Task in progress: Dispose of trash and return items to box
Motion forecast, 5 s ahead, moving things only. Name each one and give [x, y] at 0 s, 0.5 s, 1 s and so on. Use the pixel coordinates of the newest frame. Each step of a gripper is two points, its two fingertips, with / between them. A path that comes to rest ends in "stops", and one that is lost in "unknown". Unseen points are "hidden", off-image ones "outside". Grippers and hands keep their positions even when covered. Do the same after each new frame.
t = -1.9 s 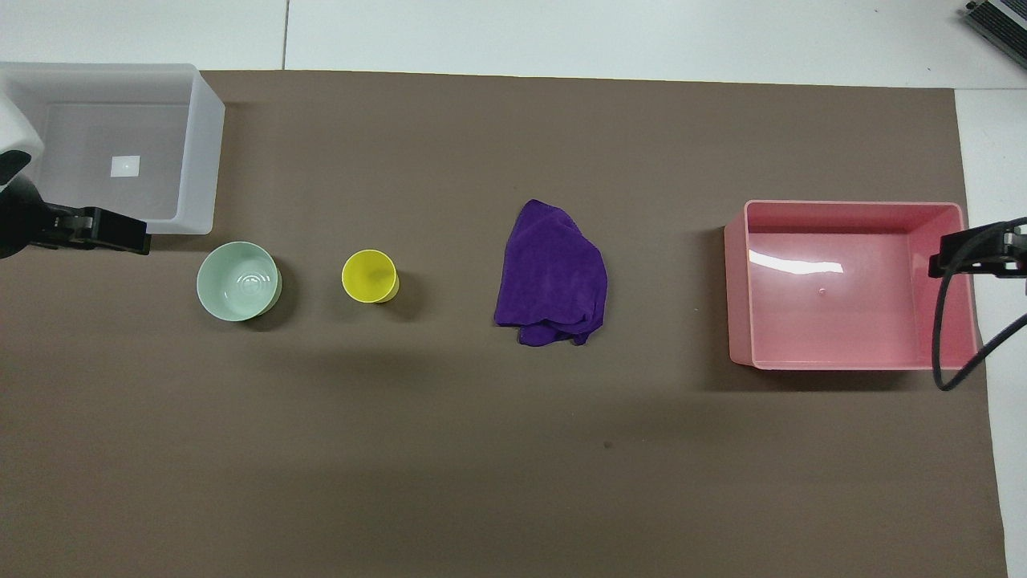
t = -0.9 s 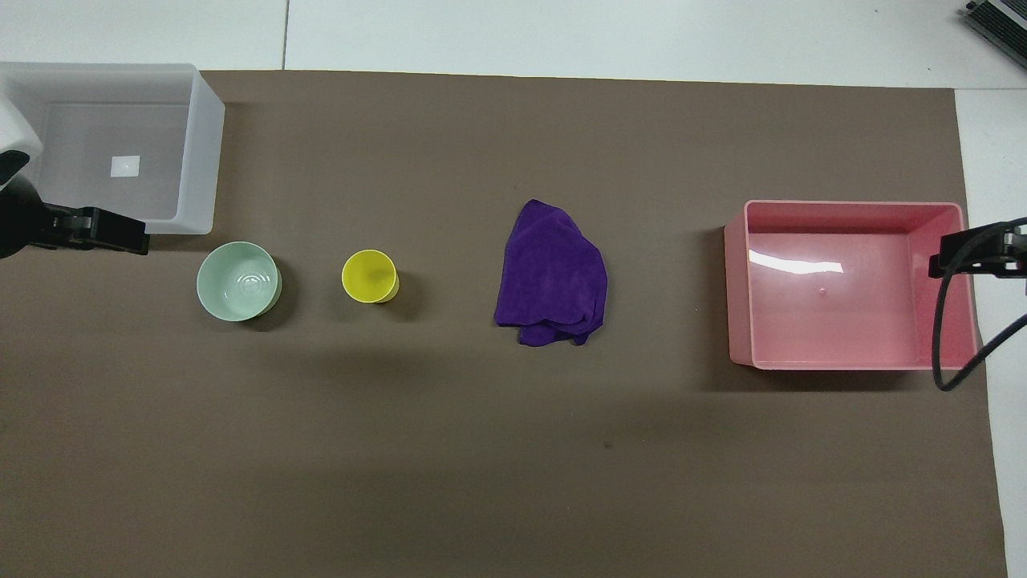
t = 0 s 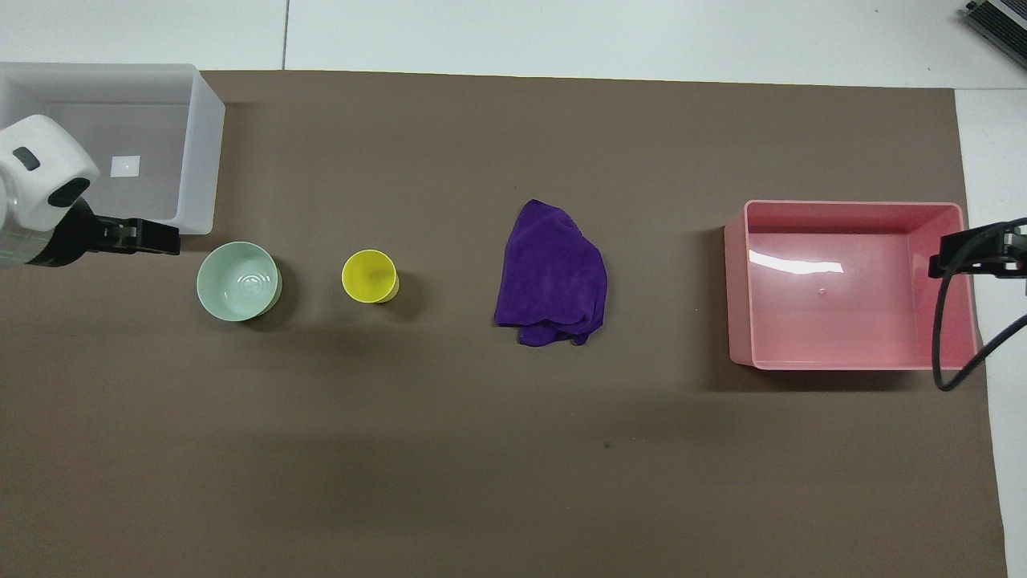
pale green bowl: [239, 281] [239, 281] [239, 281] [244, 281] [223, 261] [169, 198] [115, 134] [99, 130] [113, 142] [122, 152] [122, 153]
purple cloth: [550, 276] [550, 276] [550, 276] [550, 276] [550, 276] [550, 276] [550, 276] [550, 277] [552, 279] [604, 278] [663, 266]
robot's left gripper: [205, 260]/[137, 259] [221, 269]/[160, 270] [239, 280]/[182, 280] [221, 283]/[214, 283] [176, 254]/[174, 254] [124, 183]/[122, 183] [72, 133]/[70, 133] [64, 141]/[62, 142] [90, 161]/[88, 161] [96, 149]/[55, 156] [113, 134]/[43, 136]
robot's right gripper: outside/[937, 267] [1022, 284]/[931, 268] [991, 288]/[904, 273] [845, 275]/[769, 267] [705, 262]/[638, 255] [615, 266]/[556, 264] [585, 279]/[530, 284] [587, 292]/[536, 297] [566, 301]/[555, 302] [604, 282]/[598, 282] [693, 268]/[686, 267]

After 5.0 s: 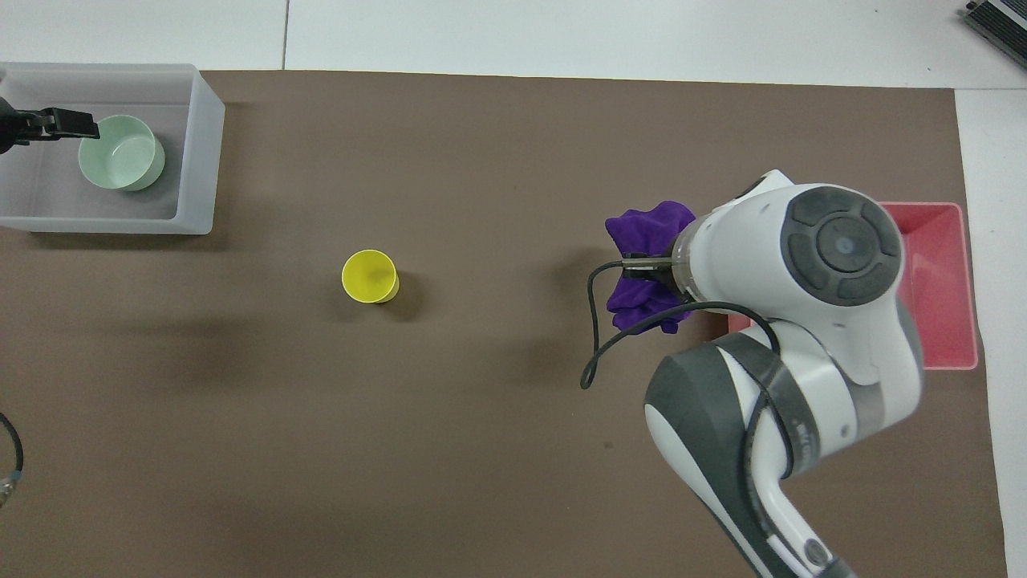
yellow cup: [371, 276] [371, 276] [371, 276] [371, 276] [358, 260] [253, 188] [158, 142] [91, 144] [105, 153] stops
purple cloth: [656, 267] [809, 256] [873, 280] [860, 300] [842, 291] [828, 289] stops
robot's left gripper: [109, 132]/[40, 135] [248, 177]/[183, 179] [355, 240]/[295, 241] [368, 273]/[329, 273] [345, 265]/[344, 265] [231, 189]/[229, 189] [83, 144]/[81, 144] [67, 152]/[65, 152] [93, 161]/[84, 163] [111, 140]/[49, 147] [168, 168]/[96, 164]
robot's right gripper: [689, 268]/[682, 268] [833, 253]/[825, 253] [899, 282]/[892, 281] [867, 304]/[861, 303] [855, 299]/[850, 298] [858, 300]/[817, 293] [854, 284]/[791, 277] [939, 278]/[862, 267] [1019, 289]/[928, 278] outside/[948, 287] outside/[943, 290]

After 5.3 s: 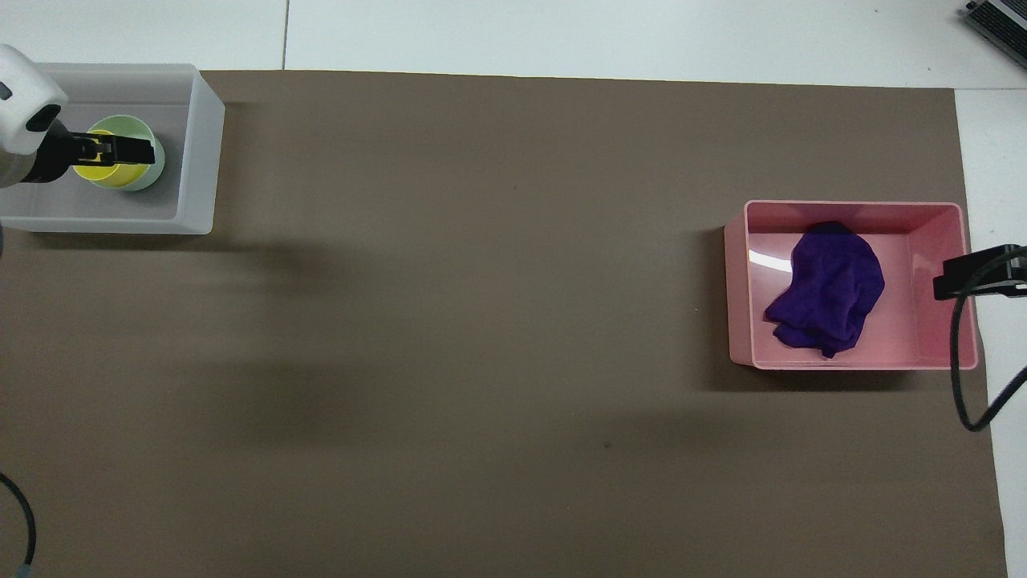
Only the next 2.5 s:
robot's left gripper: [170, 188]/[93, 181] [151, 226]/[68, 216] [122, 236]/[32, 224] [133, 246]/[43, 232] [97, 264]/[5, 254] [115, 268]/[23, 256]
robot's right gripper: outside/[942, 290] [1005, 297]/[910, 287] [1014, 297]/[919, 287] [1012, 299]/[917, 289] stops

